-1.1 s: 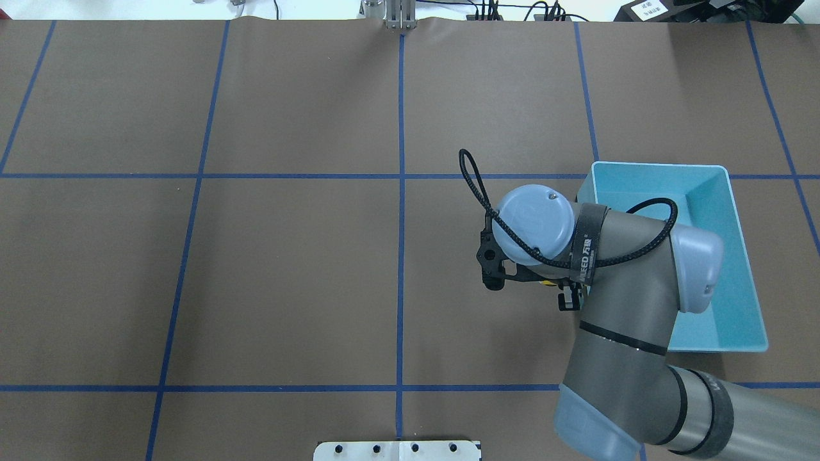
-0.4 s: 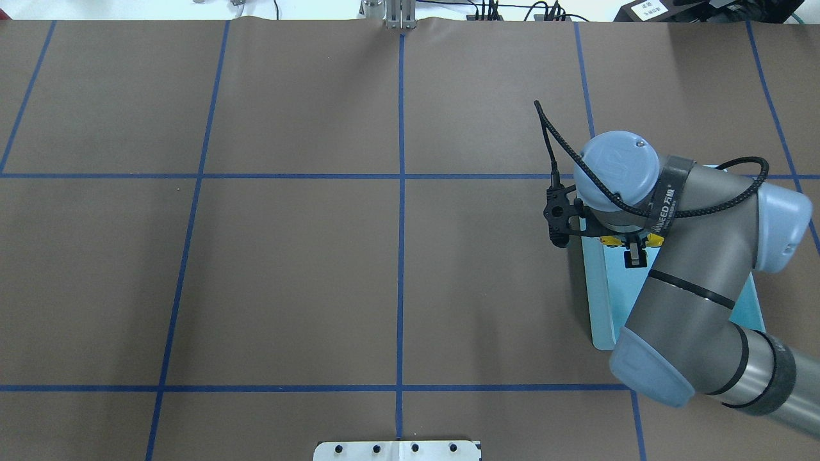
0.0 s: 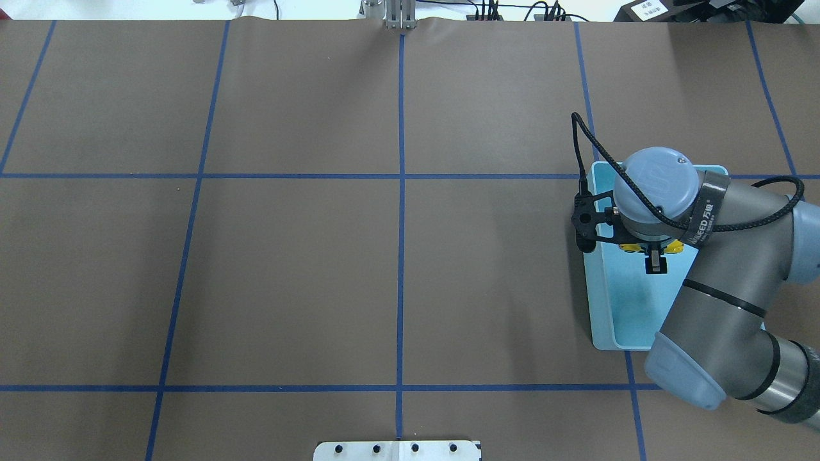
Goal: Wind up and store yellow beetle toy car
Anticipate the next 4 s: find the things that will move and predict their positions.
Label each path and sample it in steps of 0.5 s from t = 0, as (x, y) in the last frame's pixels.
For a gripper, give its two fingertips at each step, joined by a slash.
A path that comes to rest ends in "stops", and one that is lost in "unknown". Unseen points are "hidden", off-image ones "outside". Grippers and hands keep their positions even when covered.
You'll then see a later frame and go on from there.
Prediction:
yellow beetle toy car: (651, 239) (662, 261) (649, 274) (639, 282) stops
robot's right gripper: (652, 252)/(650, 226) (664, 274)/(661, 248) (659, 288)/(653, 242) (698, 239)/(703, 192) outside outside outside outside outside

